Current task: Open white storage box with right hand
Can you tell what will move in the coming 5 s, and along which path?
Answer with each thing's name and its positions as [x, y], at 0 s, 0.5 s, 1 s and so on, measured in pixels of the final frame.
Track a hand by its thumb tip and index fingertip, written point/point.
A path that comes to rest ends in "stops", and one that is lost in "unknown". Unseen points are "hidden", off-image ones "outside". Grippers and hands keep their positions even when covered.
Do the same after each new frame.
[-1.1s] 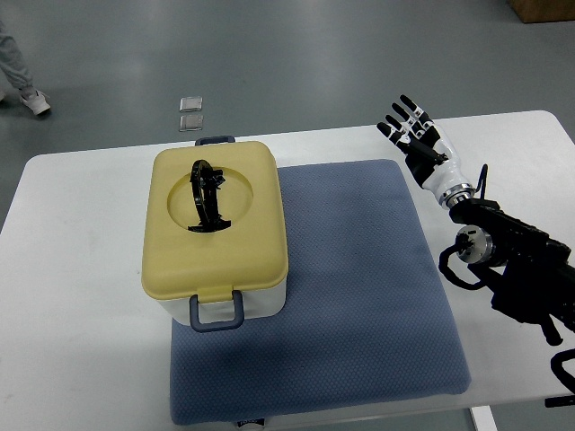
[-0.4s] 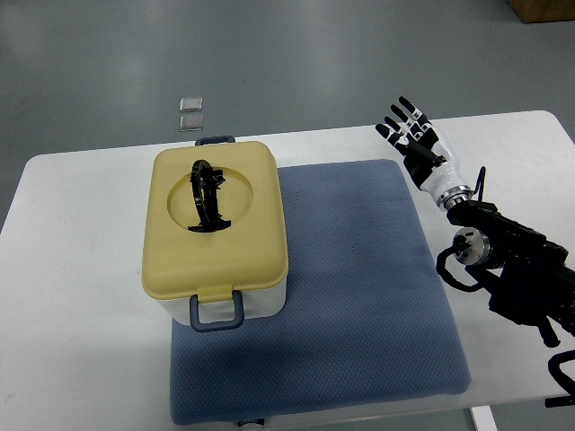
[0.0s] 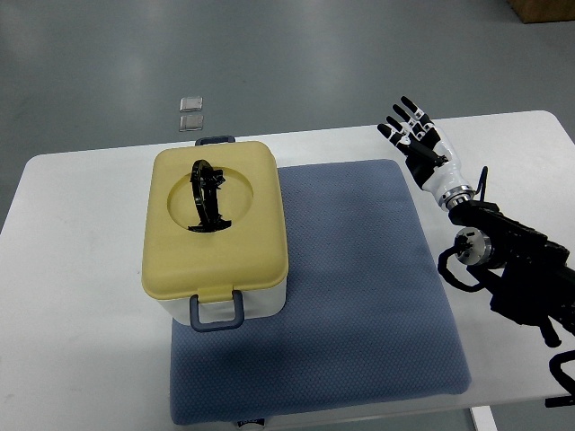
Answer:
white and black five-fingered robot hand: [401, 145]/[380, 127] [403, 145]/[384, 127] [399, 137]/[376, 119] [341, 128]/[316, 77] [292, 138]/[248, 78] [255, 178]/[171, 147] [244, 180]/[163, 173] [237, 195]/[168, 198] [228, 202]/[173, 208] [222, 199]/[185, 208] [219, 195]/[193, 206]

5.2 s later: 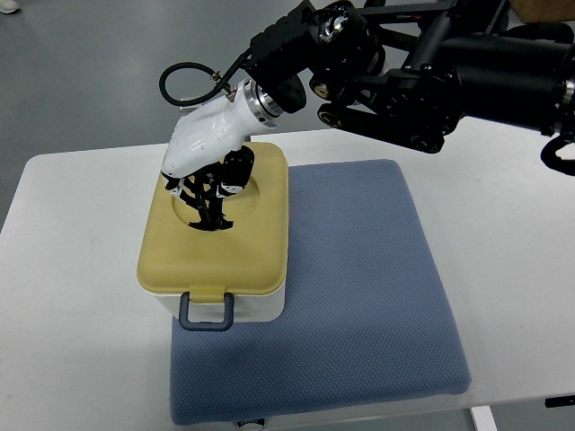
yellow lid with black handle: [217, 218] [229, 189] [303, 155] [365, 149] [394, 183] [382, 213] [364, 224] [359, 228] stops
white and black five-fingered robot hand: [218, 194]/[197, 206] [225, 164]/[203, 172] [305, 126]/[284, 130] [373, 118]/[352, 122] [403, 155]/[384, 160] [390, 188]/[372, 193] [370, 200]/[351, 206] [365, 203]/[334, 196] [366, 202]/[315, 173] [365, 172]/[330, 139] [362, 117]/[376, 94]

